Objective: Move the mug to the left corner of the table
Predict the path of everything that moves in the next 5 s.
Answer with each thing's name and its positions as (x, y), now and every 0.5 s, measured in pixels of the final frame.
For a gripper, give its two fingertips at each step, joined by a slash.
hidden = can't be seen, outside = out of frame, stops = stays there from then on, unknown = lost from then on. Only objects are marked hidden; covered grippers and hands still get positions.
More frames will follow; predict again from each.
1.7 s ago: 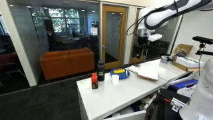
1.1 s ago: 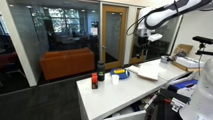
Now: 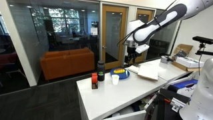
gripper: (133, 62)/(128, 66) (128, 66)/(123, 70) (125, 67)/(119, 70) (122, 67)/(116, 70) (122, 67)/(116, 70) (122, 69)/(117, 73) (122, 70)/(117, 73) (122, 72)/(117, 75) (122, 73)/(117, 77) (122, 74)/(117, 78) (121, 76)/(118, 78)

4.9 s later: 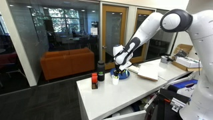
white mug: (115, 80) (116, 80) (116, 79) (115, 77) (115, 77) (112, 79) (110, 83) (107, 88) (103, 94) (100, 99) (98, 102)
lime green plastic utensil: (116, 79) (117, 79) (117, 78) (117, 75) (117, 74) (115, 77) (112, 80) (109, 86) (105, 91) (101, 97) (99, 100)
gripper: (121, 75)/(117, 78) (120, 77)/(119, 77) (119, 76)/(118, 76) (118, 73)/(117, 73) (117, 72)/(117, 72) (114, 74)/(114, 74) (111, 77)/(111, 77) (108, 82)/(108, 82) (103, 87)/(103, 87) (100, 92)/(100, 92) (97, 95)/(97, 95)

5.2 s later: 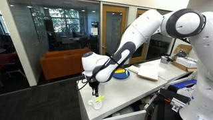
gripper: (97, 95)/(97, 96) (97, 95)/(97, 95) (97, 95)/(97, 95) (97, 95)/(97, 95) (97, 94)/(97, 95) (97, 93)/(97, 95) (95, 91)/(95, 94) (94, 87)/(93, 90) (96, 79)/(95, 81) (104, 73)/(100, 76) (115, 67)/(109, 72)

